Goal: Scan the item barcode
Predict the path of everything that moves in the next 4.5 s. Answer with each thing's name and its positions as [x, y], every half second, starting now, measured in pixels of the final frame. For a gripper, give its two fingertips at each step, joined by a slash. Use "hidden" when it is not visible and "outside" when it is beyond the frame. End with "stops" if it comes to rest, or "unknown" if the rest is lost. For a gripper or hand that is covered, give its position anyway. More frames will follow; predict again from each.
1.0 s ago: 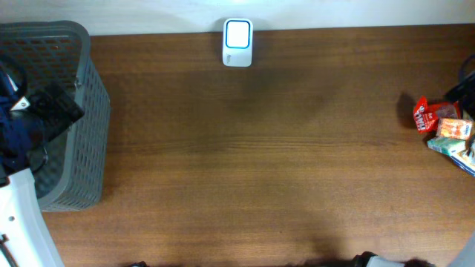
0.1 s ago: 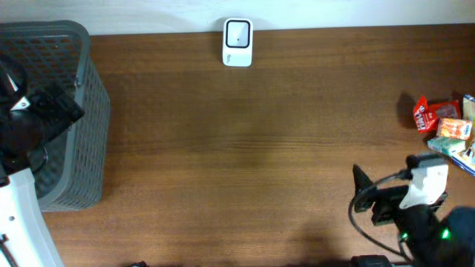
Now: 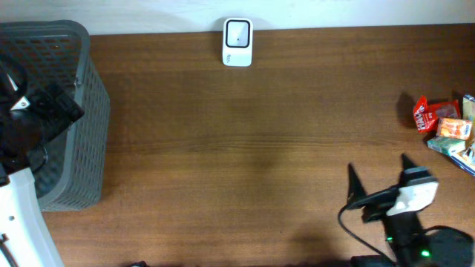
left gripper: [39, 101]/[65, 126] [39, 101]/[65, 126] [39, 101]/[65, 126] [41, 96]/[68, 121] [100, 144]/[144, 151] [108, 165]/[154, 162] [110, 168]/[156, 165] stops
right gripper: [350, 163]/[403, 154] [334, 156]/[381, 148] [333, 160]/[376, 157] [333, 160]/[376, 157] [333, 160]/[376, 157] [333, 160]/[376, 157] [333, 160]/[376, 157] [334, 160]/[377, 157] [337, 159]/[381, 158] [337, 159]/[381, 158]

